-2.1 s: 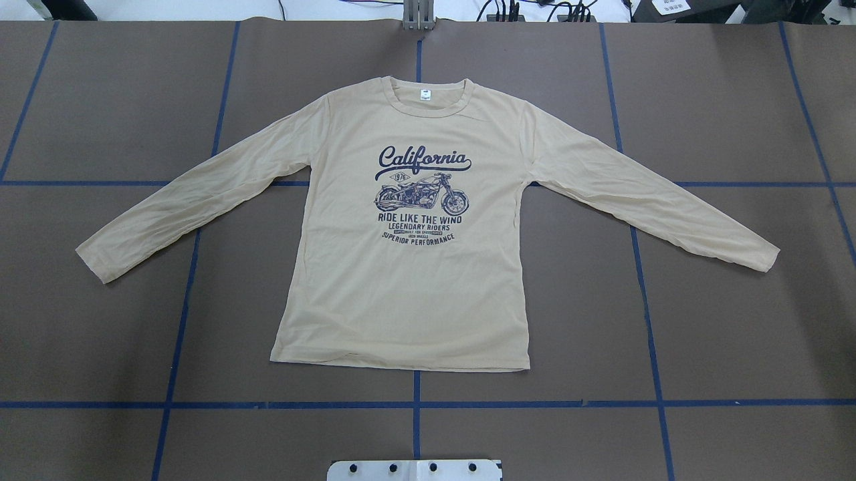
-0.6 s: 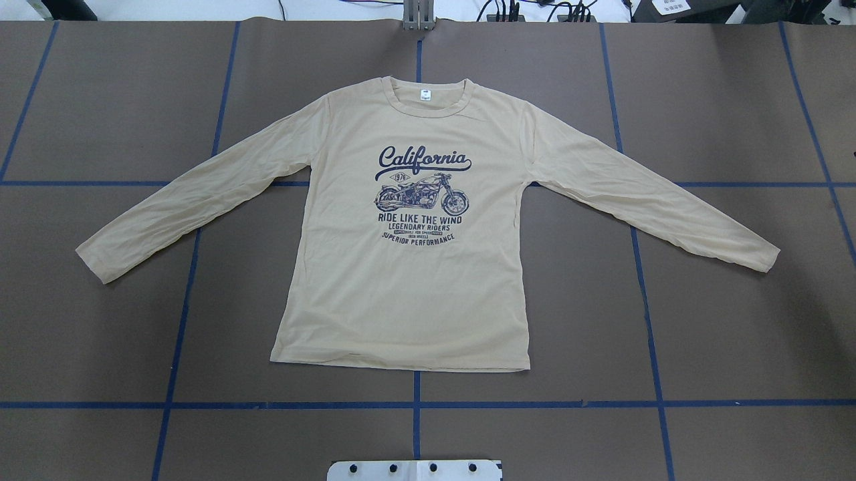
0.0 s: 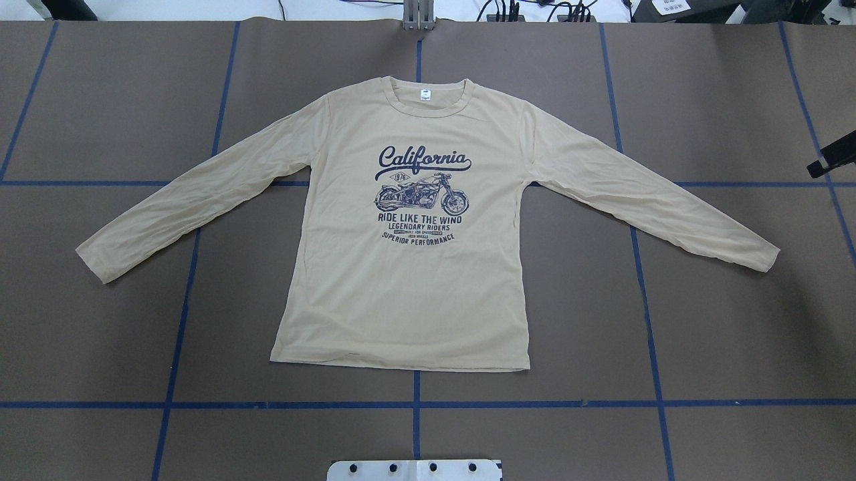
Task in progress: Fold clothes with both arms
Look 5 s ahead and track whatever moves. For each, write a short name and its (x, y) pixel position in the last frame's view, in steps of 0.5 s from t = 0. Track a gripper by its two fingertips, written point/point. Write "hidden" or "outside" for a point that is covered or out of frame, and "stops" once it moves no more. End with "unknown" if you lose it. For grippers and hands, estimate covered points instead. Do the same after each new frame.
robot's right gripper: (816, 171)/outside (777, 200)/(819, 197) (753, 222)/(799, 222) (745, 240)/(790, 239) (742, 249)/(785, 246) (742, 253)/(785, 250) (741, 259)/(783, 256) (743, 261)/(777, 259) (755, 261)/(757, 261) (736, 251)/(738, 251) (685, 192)/(687, 192)

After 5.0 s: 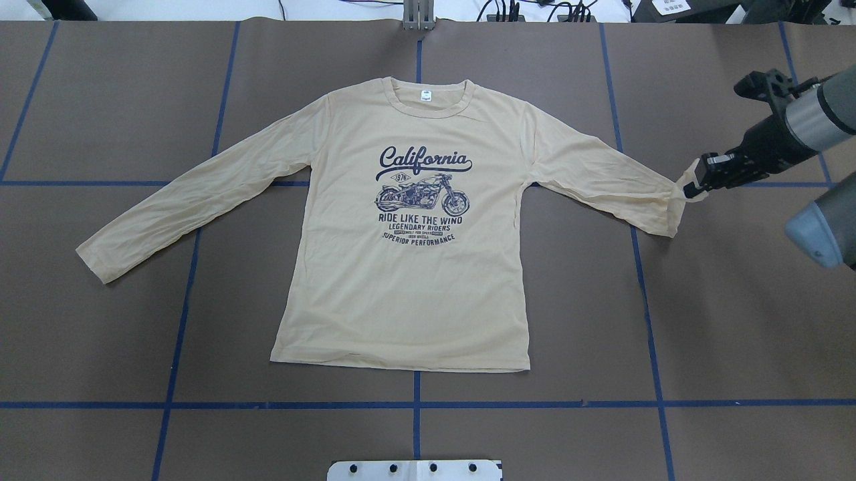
beige long-sleeve shirt: (405, 220) (396, 220) (389, 220) (385, 221) stops
robot's left gripper: outside outside outside outside outside outside outside outside outside outside/(7, 130) (19, 184)/(67, 181)
robot's right gripper: (687, 194)/(689, 194) (598, 132)/(600, 132) (526, 99)/(529, 99) (446, 70)/(449, 70) (390, 87)/(393, 87) (380, 124)/(383, 123) (375, 144)/(377, 143) (344, 134)/(364, 133) (327, 126)/(376, 127) (365, 116)/(417, 119) (436, 122)/(488, 127)

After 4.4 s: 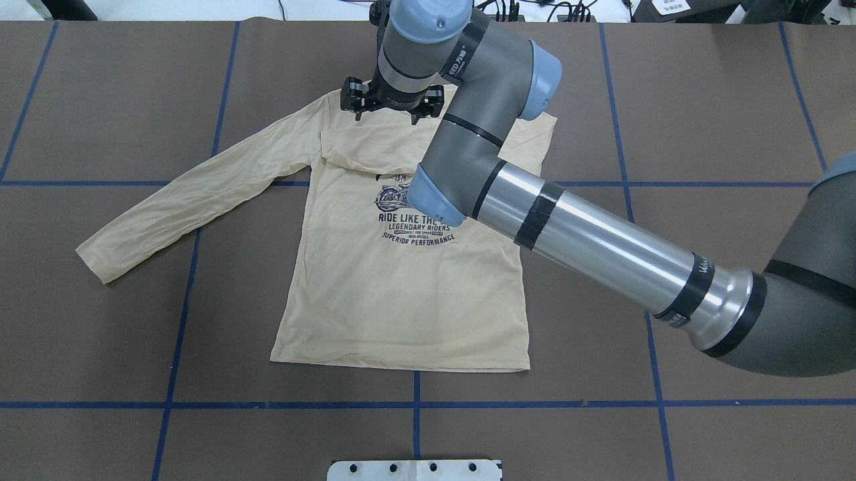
beige long-sleeve shirt: (380, 223) (380, 223) (380, 223) (380, 223) (380, 223) (380, 223) (380, 223) (381, 223) (382, 222) (386, 220) (401, 219)
robot's left gripper: outside (8, 177)/(57, 175) (68, 226)/(115, 218) (64, 249)/(114, 242) (68, 259)/(113, 253) (76, 260)/(109, 255) (92, 258)/(100, 257) (103, 256)/(104, 256) (115, 239)/(116, 239) (123, 166)/(124, 165) (214, 91)/(214, 90)
robot's right gripper: (359, 117)/(410, 120) (424, 120)/(476, 125) (508, 137)/(562, 138) (540, 148)/(596, 145) (540, 152)/(596, 150) (540, 153)/(596, 151) (542, 154)/(598, 152) (547, 157)/(603, 155) (558, 166)/(614, 164) (569, 169)/(625, 168) (618, 183)/(675, 181)

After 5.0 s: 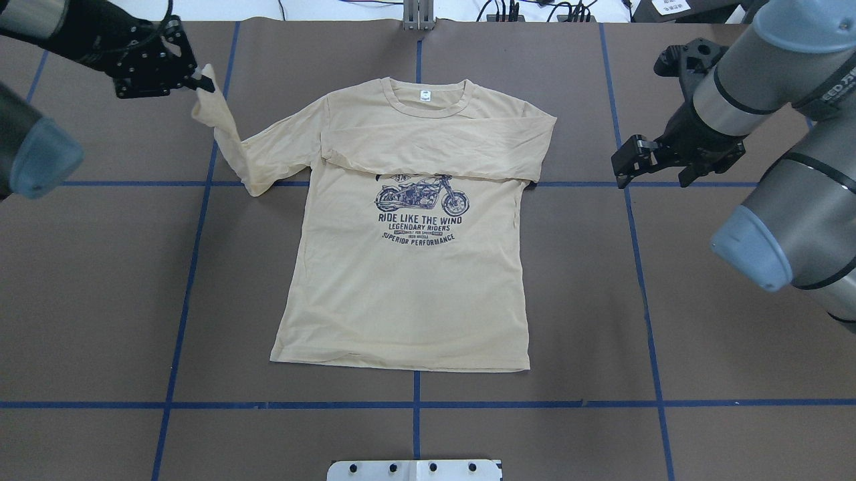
robot's left gripper: (210, 92)/(211, 91) (341, 100)/(342, 99) (418, 102)/(419, 101) (427, 80)/(428, 79) (467, 131)/(468, 130) (482, 165)/(483, 164) (488, 180)/(491, 177) (467, 199)/(501, 167) (400, 215)/(436, 182) (324, 227)/(368, 200) (306, 227)/(352, 201)
robot's right gripper: (616, 183)/(673, 181) (672, 190)/(730, 185) (690, 190)/(747, 184) (690, 191)/(748, 185) (691, 193)/(749, 187) (693, 195)/(750, 189) (692, 195)/(749, 190) (687, 196)/(743, 191) (642, 199)/(695, 199) (559, 246)/(609, 252) (510, 311)/(559, 317)

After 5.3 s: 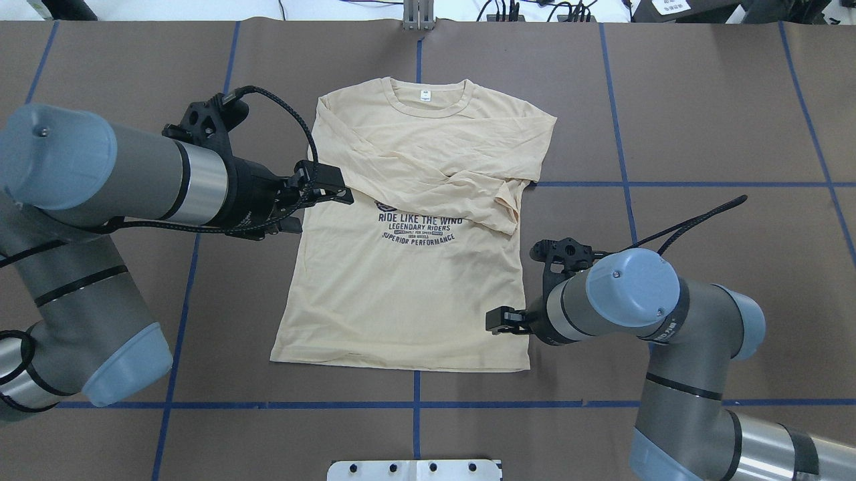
robot's left gripper: (303, 225)/(349, 198) (300, 224)/(348, 197) (302, 224)/(350, 197) (302, 224)/(350, 196) (302, 224)/(350, 197) (298, 226)/(347, 198) (280, 275)/(327, 252) (256, 335)/(306, 319) (254, 347)/(302, 334) (258, 348)/(297, 337) (263, 351)/(297, 342)
robot's right gripper: (498, 328)/(547, 333) (486, 335)/(534, 339) (492, 338)/(539, 342) (496, 344)/(537, 348) (511, 350)/(520, 351) (512, 351)/(512, 351) (510, 343)/(511, 343) (513, 329)/(513, 329) stops

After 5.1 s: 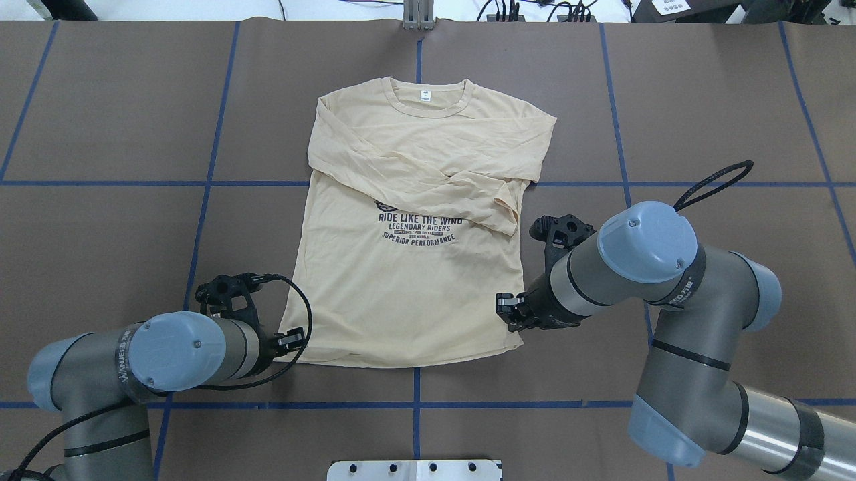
beige long-sleeve shirt: (416, 224) (416, 224) (416, 224) (416, 224) (424, 231) (433, 265) (434, 267) (434, 246) (433, 210) (433, 202) (433, 196)
robot's left gripper: (264, 352)/(297, 343) (272, 351)/(295, 345) (290, 347)/(292, 346) (293, 343)/(294, 343) (284, 349)/(285, 349) (296, 400)/(297, 400) (300, 413)/(301, 413) (307, 320)/(307, 320) (282, 214)/(283, 214) (292, 169)/(292, 169) (300, 154)/(301, 154)
robot's right gripper: (512, 326)/(512, 326) (513, 326)/(513, 326) (513, 326)/(514, 326) (515, 327)/(515, 327) (542, 343)/(543, 343) (554, 381)/(555, 381) (557, 385)/(557, 385) (560, 323)/(561, 323) (554, 239)/(554, 239) (560, 158)/(560, 158) (552, 140)/(552, 140)

